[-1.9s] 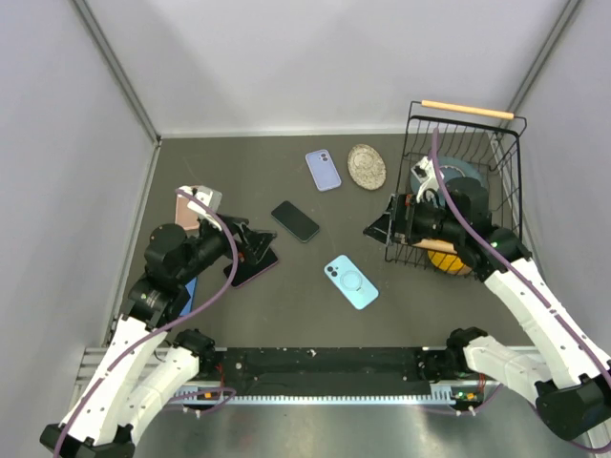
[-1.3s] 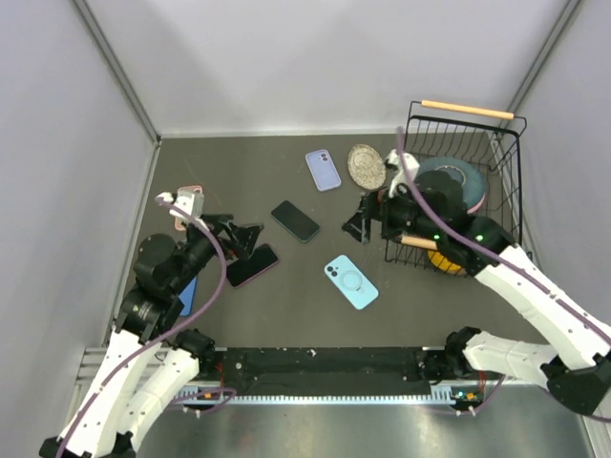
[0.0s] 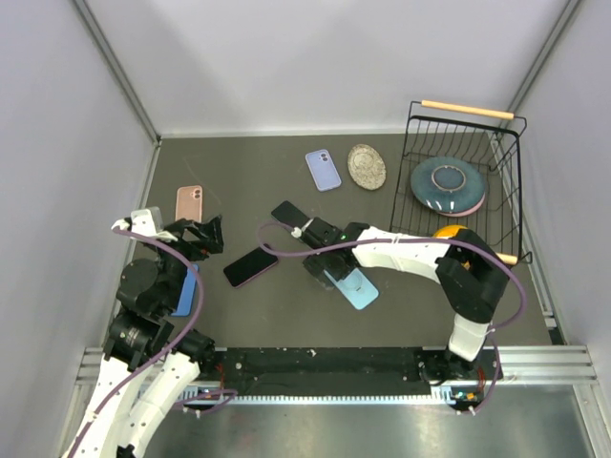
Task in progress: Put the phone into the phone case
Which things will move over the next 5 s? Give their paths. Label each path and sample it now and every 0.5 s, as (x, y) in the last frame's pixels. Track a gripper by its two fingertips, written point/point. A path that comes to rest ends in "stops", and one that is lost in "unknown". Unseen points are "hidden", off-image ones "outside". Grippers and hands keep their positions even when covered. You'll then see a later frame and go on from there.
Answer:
light blue phone case: (351, 282) (351, 282) (350, 282) (349, 282) (349, 282) (344, 284) (323, 285) (312, 295) (313, 294) (309, 295) hidden
robot's left gripper: (186, 218)/(218, 213) (187, 219)/(218, 213) (203, 243)/(231, 237) (213, 250)/(239, 244) (216, 251)/(242, 245) (228, 255)/(251, 249) (262, 269)/(280, 262) (281, 275)/(295, 265) (291, 276)/(291, 276) (284, 277)/(284, 277) (275, 280)/(289, 267)
robot's right gripper: (333, 283)/(351, 263) (334, 285)/(351, 267) (335, 280)/(345, 270) (330, 281)/(352, 261) (334, 284)/(355, 265) (331, 283)/(348, 269) (311, 281)/(326, 268) (300, 292)/(313, 278) (299, 295)/(315, 279) (298, 305)/(314, 287) (308, 293)/(308, 293)

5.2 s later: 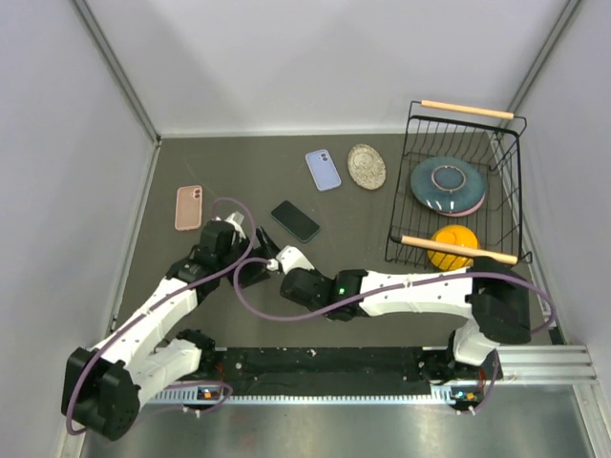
black phone with purple edge: (251, 265) (251, 265) (251, 265) (251, 265) (252, 268) (256, 276) (259, 281) (259, 281) (259, 281) (261, 280) (272, 276)
robot's left gripper: (269, 275)/(290, 259) (230, 248)/(259, 238) (215, 243)/(245, 235) (218, 243)/(233, 238) (221, 262)/(236, 256) (233, 284)/(248, 274) (247, 270)/(279, 271) (255, 250)/(279, 269) (252, 265)/(273, 284) (256, 267)/(273, 282) (265, 259)/(284, 271)
robot's right gripper: (313, 292)/(313, 292) (323, 294)/(324, 294) (333, 294)/(344, 290) (338, 284)/(354, 277) (347, 280)/(364, 271) (357, 281)/(375, 272) (357, 281)/(376, 272) (364, 280)/(382, 270) (370, 278)/(390, 269) (371, 280)/(390, 270) (352, 281)/(370, 273)

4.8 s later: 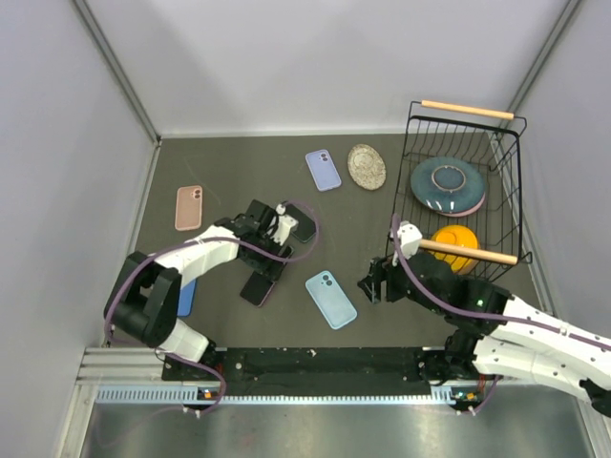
black phone with purple edge: (265, 277) (286, 273) (296, 270) (303, 271) (315, 283) (330, 298) (329, 296) (332, 295) (330, 299) (327, 301) (325, 301)
robot's left gripper: (259, 265)/(278, 278) (279, 256)/(299, 262) (286, 264)/(304, 264) (289, 264)/(307, 262) (290, 262)/(310, 260) (287, 283)/(303, 277) (287, 294)/(301, 288) (298, 294)/(298, 294) (308, 302)/(308, 302) (314, 305)/(314, 305) (298, 300)/(302, 298)
robot's right gripper: (360, 280)/(379, 272) (328, 281)/(343, 275) (304, 283)/(315, 277) (308, 278)/(308, 278) (334, 290)/(334, 290) (339, 300)/(339, 300) (337, 297)/(337, 297) (339, 295)/(339, 295) (340, 301)/(340, 301) (335, 302)/(335, 302) (333, 301)/(333, 301)

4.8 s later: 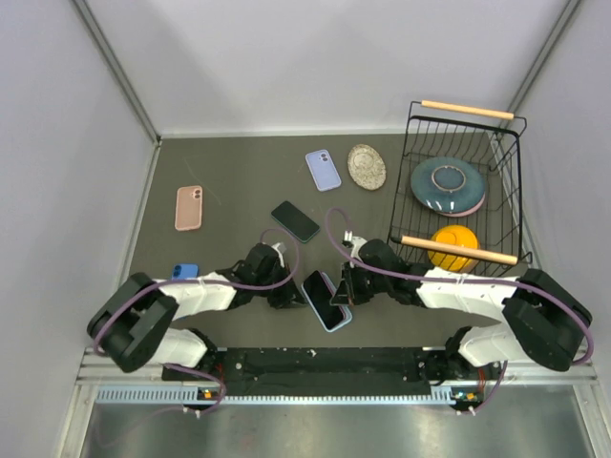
robot's left gripper: (307, 303)/(307, 303) (291, 300)/(304, 295) (304, 293)/(316, 288) (308, 291)/(318, 287) (310, 291)/(313, 290) (310, 293)/(311, 292) (308, 295)/(309, 294) (306, 300)/(308, 299) (305, 302)/(307, 301) (304, 303)/(309, 301) (303, 305)/(313, 301)
robot's right gripper: (333, 301)/(333, 301) (337, 302)/(341, 301) (340, 302)/(355, 297) (330, 302)/(346, 296) (325, 302)/(341, 297) (326, 299)/(340, 296) (326, 297)/(336, 296) (323, 295)/(331, 294) (327, 295)/(328, 295) stops

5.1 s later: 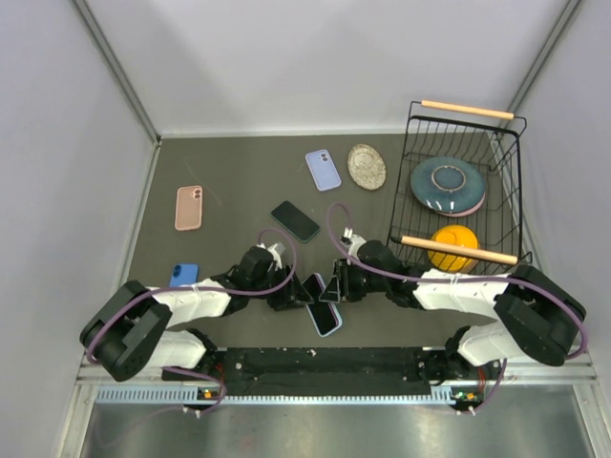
light blue phone case: (322, 305) (321, 305) (322, 307) (320, 298) (317, 287) (315, 291) (314, 294) (314, 293) (314, 294) (314, 304) (314, 318)
black phone with purple edge: (321, 304) (320, 304) (321, 307) (319, 298) (316, 287) (315, 291) (314, 294) (314, 293) (314, 294) (314, 304) (314, 318)
robot's left gripper: (303, 305)/(313, 301) (302, 305)/(315, 300) (299, 305)/(311, 301) (295, 303)/(310, 299) (293, 285)/(308, 285) (306, 287)/(311, 288) (310, 287)/(310, 287) (309, 284)/(309, 284) (310, 286)/(310, 286) (310, 292)/(311, 293) (312, 312)/(312, 313)
robot's right gripper: (321, 297)/(326, 296) (318, 299)/(325, 297) (324, 300)/(324, 300) (326, 300)/(326, 300) (326, 279)/(326, 279) (324, 285)/(324, 285) (323, 294)/(328, 289) (329, 309)/(332, 305) (331, 308)/(331, 308) (330, 309)/(333, 310) (329, 297)/(340, 284)

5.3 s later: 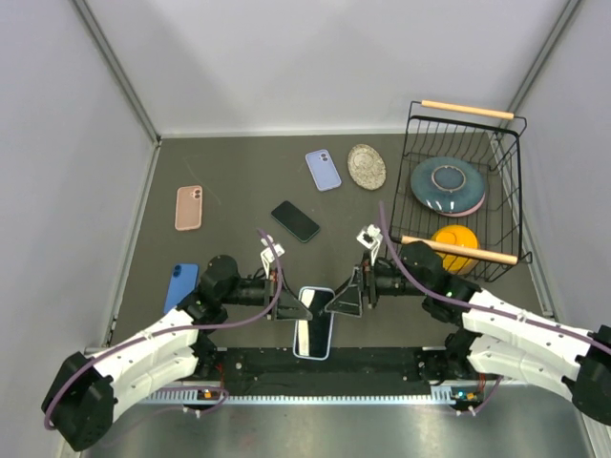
light blue phone case: (314, 323) (316, 324) (321, 318) (322, 314) (316, 313) (314, 312) stops
black phone with purple edge: (314, 323) (316, 324) (321, 318) (322, 314) (316, 313) (314, 312) stops
robot's left gripper: (313, 314)/(313, 315) (314, 315)/(314, 316) (319, 309)/(320, 309) (320, 304)/(321, 305) (318, 301)/(319, 301) (312, 305)/(314, 304) (318, 301)/(320, 300) (299, 292)/(308, 289) (254, 264)/(281, 253) (189, 242)/(212, 224) (171, 210)/(189, 198)
robot's right gripper: (326, 305)/(334, 292) (327, 299)/(328, 296) (337, 292)/(337, 292) (332, 289)/(339, 286) (336, 286)/(342, 285) (343, 280)/(363, 276) (346, 283)/(367, 278) (347, 284)/(369, 278) (348, 283)/(369, 277) (347, 290)/(368, 283) (347, 290)/(367, 281)

